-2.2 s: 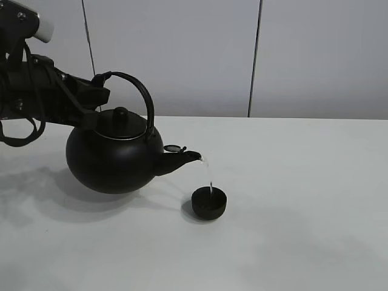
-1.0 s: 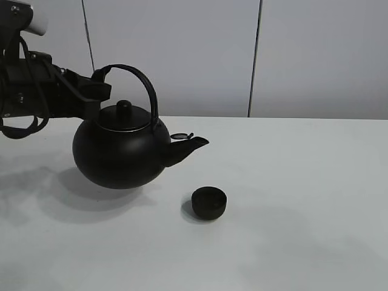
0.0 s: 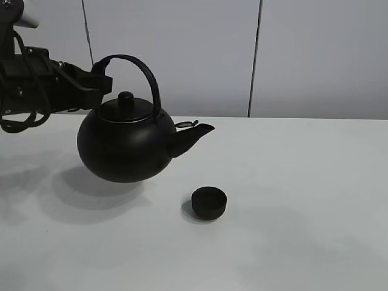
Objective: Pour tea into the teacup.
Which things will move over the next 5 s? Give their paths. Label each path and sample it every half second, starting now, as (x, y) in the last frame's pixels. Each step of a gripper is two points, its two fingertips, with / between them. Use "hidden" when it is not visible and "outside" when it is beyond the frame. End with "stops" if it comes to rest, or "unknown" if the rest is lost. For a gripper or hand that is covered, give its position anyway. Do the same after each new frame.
black teapot: (130, 133) (128, 147) (115, 153) (108, 170) (102, 168) (93, 172) (89, 178) (89, 178) (89, 179) (92, 181) (95, 183)
black robot gripper: (111, 85)/(104, 81) (107, 97)/(100, 93) (94, 104)/(87, 100) (89, 118)/(82, 114) (82, 118)/(75, 114) (72, 123)/(65, 119) (68, 128)/(61, 124) (69, 128)/(62, 124) (69, 129)/(62, 124) (75, 128)/(68, 123) (81, 127)/(75, 122)

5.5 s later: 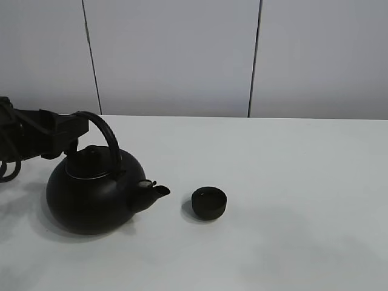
black robot gripper: (87, 126)/(82, 121) (84, 131)/(73, 126) (65, 132)/(56, 127) (50, 124)/(42, 120) (44, 118)/(36, 115) (32, 111)/(24, 107) outside outside outside outside outside

